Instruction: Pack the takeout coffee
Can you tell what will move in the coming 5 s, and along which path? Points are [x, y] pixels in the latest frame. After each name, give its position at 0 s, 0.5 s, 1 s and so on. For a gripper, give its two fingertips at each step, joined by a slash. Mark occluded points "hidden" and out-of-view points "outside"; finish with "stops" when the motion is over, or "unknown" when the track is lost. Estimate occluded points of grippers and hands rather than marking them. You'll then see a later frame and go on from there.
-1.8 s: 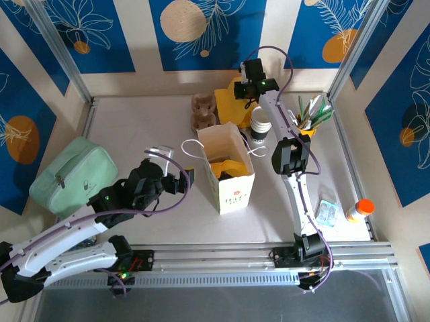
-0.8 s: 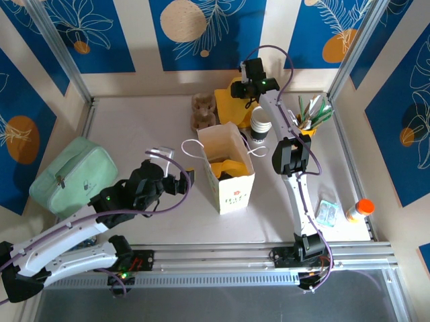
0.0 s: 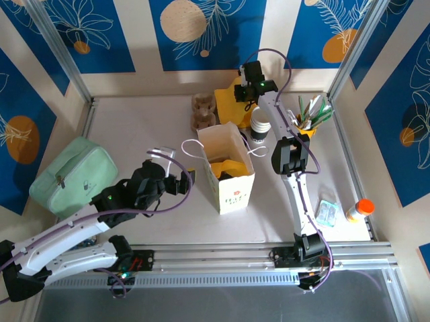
yellow napkin: [239, 100] [241, 88] [244, 75] [241, 90] [228, 131] [224, 144] [225, 151] [225, 154] stops
robot's right gripper: [239, 95]/[242, 94] [241, 89]/[241, 88] [249, 61]/[249, 61] [255, 68]/[255, 68] [231, 127]/[231, 127] [222, 136]/[222, 136] [221, 149]/[221, 149] [221, 156]/[221, 156] [222, 157]/[222, 157] [221, 158]/[223, 158] [217, 139]/[227, 137]

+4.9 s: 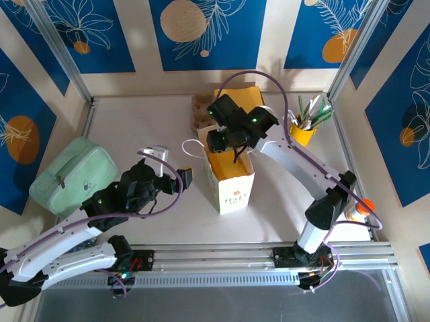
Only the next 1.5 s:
robot's left gripper: [162, 160]/[188, 166] [152, 148]/[180, 154] [114, 145]/[143, 142] [112, 160]/[138, 158]
robot's right gripper: [215, 145]/[224, 142] [228, 129]/[241, 126] [283, 136]/[305, 141] [279, 155]/[303, 160]

